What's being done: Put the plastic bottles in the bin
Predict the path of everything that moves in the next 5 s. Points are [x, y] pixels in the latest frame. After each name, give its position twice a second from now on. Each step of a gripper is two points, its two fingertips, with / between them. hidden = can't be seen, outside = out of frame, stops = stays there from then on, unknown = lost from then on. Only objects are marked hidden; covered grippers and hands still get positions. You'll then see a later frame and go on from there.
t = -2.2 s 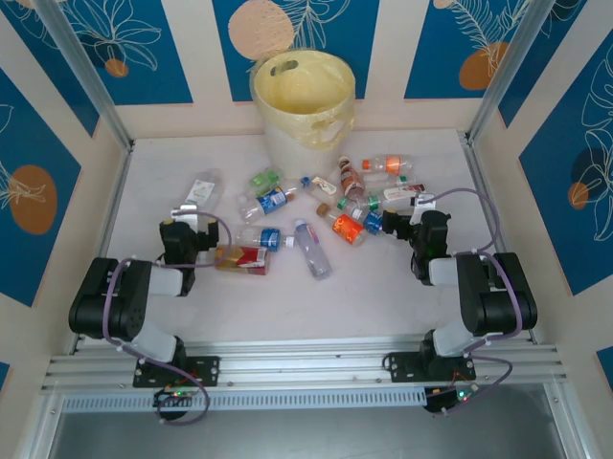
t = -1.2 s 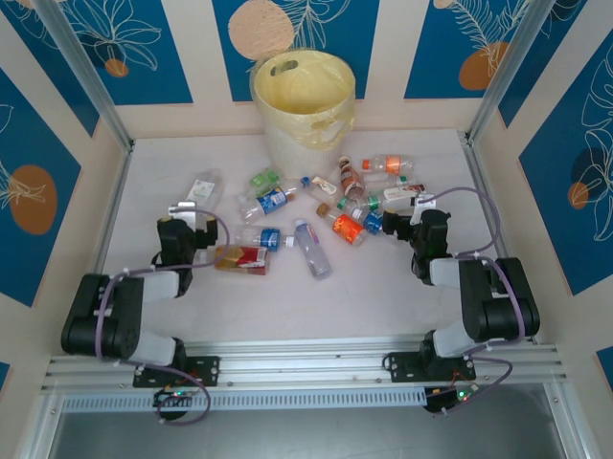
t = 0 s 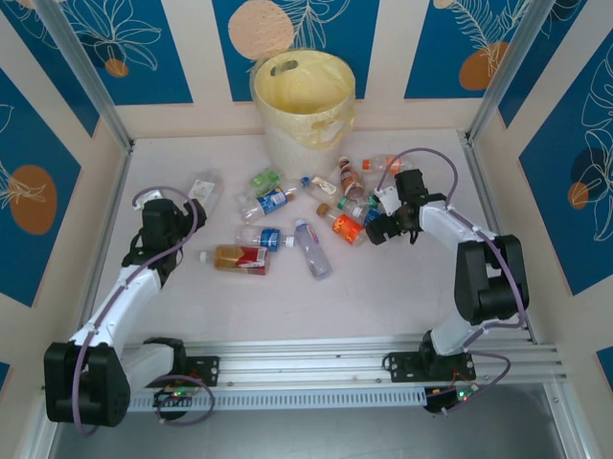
small blue-label water bottle: [379, 225] [381, 218] [379, 208] [361, 125] [342, 97] [328, 76] [330, 86] hidden hidden hidden hidden
robot's left gripper: [162, 224]/[192, 207] [159, 228]/[189, 209] [161, 229]/[189, 209] [168, 229]/[195, 209] [171, 229]/[197, 209] [165, 231]/[190, 210] [165, 233]/[190, 212] [164, 235]/[190, 214] [166, 206]/[196, 193] [179, 198]/[210, 200] [189, 197]/[216, 203]
robot's right gripper: [375, 233]/[401, 220] [379, 230]/[396, 215] [380, 218]/[391, 207] [353, 140]/[365, 129] [318, 71]/[331, 67] [321, 87]/[338, 83] [324, 103]/[343, 97] [313, 104]/[336, 95] [312, 99]/[343, 87] [338, 139]/[370, 129] [348, 150]/[381, 144]

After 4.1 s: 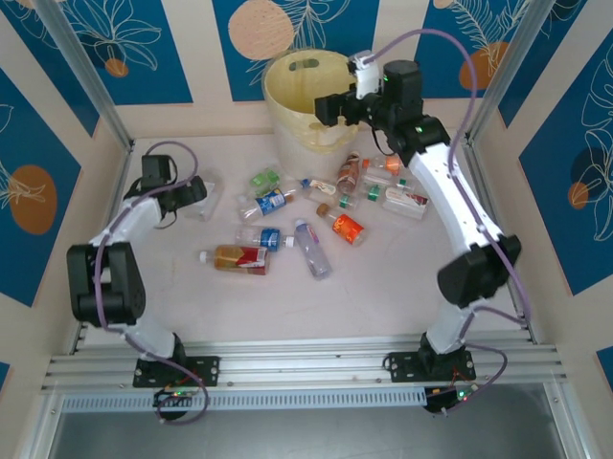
clear square bottle with white label: [204, 195] [205, 192] [207, 188] [208, 174] [257, 84] [297, 69] [295, 69] [294, 70] hidden hidden hidden
robot's left gripper: [167, 201]/[198, 190] [181, 197]/[211, 200] [193, 198]/[216, 203] [195, 183]/[219, 186] [244, 104]/[271, 109] [286, 87]/[311, 95] [285, 88]/[311, 91] [280, 90]/[308, 92] [275, 97]/[310, 101] [282, 101]/[316, 107] [292, 88]/[323, 100]
robot's right gripper: [317, 100]/[349, 87] [341, 144]/[373, 136] [349, 150]/[382, 143] [357, 153]/[391, 150] [365, 159]/[399, 157] [370, 158]/[403, 159] [371, 164]/[404, 165] [373, 163]/[407, 165] [375, 165]/[408, 168] [375, 167]/[408, 171] [376, 181]/[407, 181]

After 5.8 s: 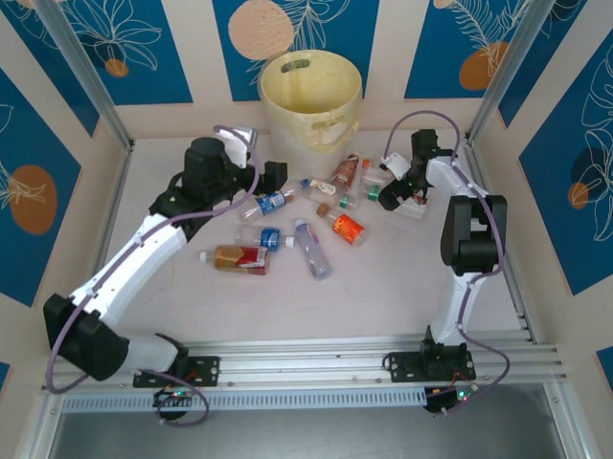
clear bottle with green neck band: [396, 200] [397, 199] [392, 206] [389, 200] [382, 154] [356, 82] [339, 57] [332, 67] hidden hidden hidden
bin with yellow liner: [311, 113] [311, 113] [311, 113] [311, 113] [311, 113] [311, 113] [311, 113] [312, 113] [317, 118] [325, 124] [327, 125]
brown-label bottle: [345, 173] [345, 173] [345, 173] [345, 173] [345, 173] [345, 173] [345, 173] [347, 173] [353, 177] [361, 183] [363, 185]
robot's left gripper: [252, 155]/[285, 164] [228, 167]/[264, 172] [224, 166]/[261, 170] [220, 172]/[256, 174] [226, 173]/[260, 173] [222, 174]/[256, 172] [211, 184]/[245, 181] [204, 183]/[238, 179] [204, 184]/[237, 179] [205, 186]/[237, 180] [204, 194]/[236, 186]
robot's right gripper: [385, 202]/[407, 183] [384, 208]/[400, 186] [380, 216]/[392, 196] [380, 215]/[388, 202] [366, 166]/[377, 151] [335, 91]/[350, 77] [324, 49]/[341, 40] [320, 66]/[337, 56] [311, 100]/[326, 88] [324, 98]/[345, 83] [311, 104]/[338, 85]

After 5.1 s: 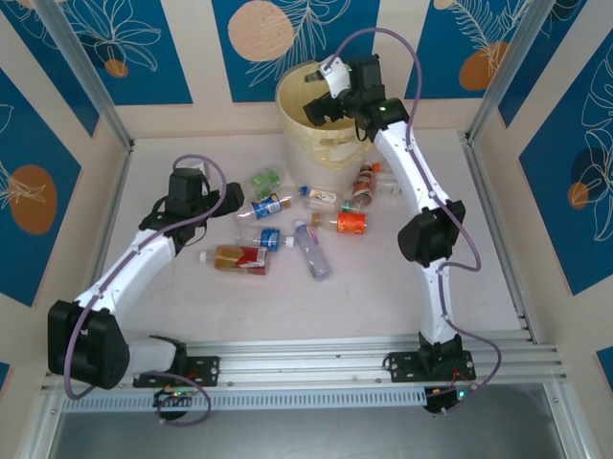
red and gold label bottle: [238, 259] [238, 259] [238, 259] [237, 262] [237, 264] [225, 234] [234, 165] [276, 108] [297, 82] [316, 84] [317, 100]
robot's left gripper: [203, 200]/[235, 191] [203, 237]/[232, 217] [197, 264]/[216, 235] [223, 277]/[233, 245] [226, 277]/[232, 257] [204, 247]/[215, 230] [210, 145]/[228, 139] [266, 79]/[285, 80] [277, 62]/[297, 61] [303, 66]/[323, 67] [298, 62]/[331, 62]
robot's right gripper: [310, 105]/[339, 85] [328, 133]/[361, 113] [339, 181]/[370, 162] [340, 179]/[372, 160] [341, 179]/[373, 160] [341, 178]/[373, 160] [355, 174]/[389, 164] [360, 177]/[394, 167] [362, 179]/[396, 171] [364, 179]/[399, 172] [365, 182]/[399, 175]

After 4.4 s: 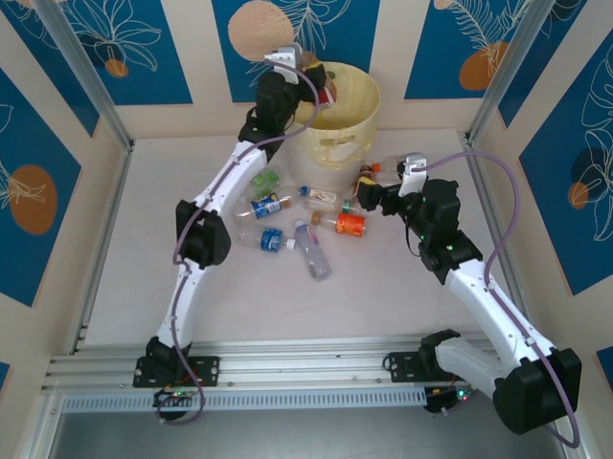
red and gold label bottle: [316, 80] [316, 97] [317, 113] [317, 120] stops
orange-label bottle with gold cap: [341, 223] [341, 223] [341, 223] [341, 223] [341, 223] [339, 224] [333, 228] [329, 224] [336, 203] [343, 183] [347, 143]
robot's left gripper: [300, 63]/[320, 64] [298, 65]/[331, 65] [306, 71]/[336, 69] [306, 79]/[332, 78] [288, 134]/[313, 135] [247, 175]/[276, 175] [232, 189]/[262, 184] [225, 198]/[255, 187] [222, 201]/[251, 190] [220, 205]/[247, 194] [216, 208]/[242, 194]
robot's right gripper: [364, 179]/[398, 171] [365, 182]/[399, 175] [376, 184]/[409, 184] [359, 215]/[389, 207] [341, 240]/[363, 222] [339, 237]/[356, 212] [337, 246]/[344, 223] [332, 242]/[337, 226] [335, 231]/[342, 214] [333, 196]/[345, 180] [332, 154]/[343, 141]

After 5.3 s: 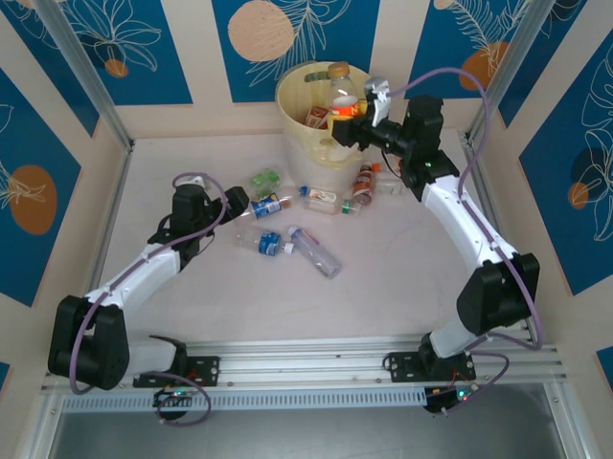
orange-label bottle with gold cap: [345, 103] [348, 63] [345, 68] [339, 118] stops
blue-label bottle with white cap: [263, 241] [263, 241] [263, 241] [263, 241] [263, 241] [263, 241] [264, 241] [265, 242] [265, 242] [264, 243] [256, 229]
robot's left gripper: [215, 208]/[241, 194] [212, 208]/[238, 193] [210, 208]/[236, 193] [210, 211]/[235, 196] [210, 214]/[235, 198] [208, 227]/[231, 207] [222, 250]/[241, 223] [243, 263]/[261, 235] [250, 251]/[267, 223] [254, 248]/[268, 230] [248, 243]/[263, 232]
robot's right gripper: [330, 118]/[343, 107] [333, 77]/[350, 72] [332, 80]/[350, 76] [327, 99]/[353, 88] [326, 93]/[355, 82] [323, 88]/[359, 76] [331, 124]/[367, 111] [336, 162]/[368, 147] [339, 162]/[371, 148] [343, 163]/[376, 149] [344, 162]/[377, 149]

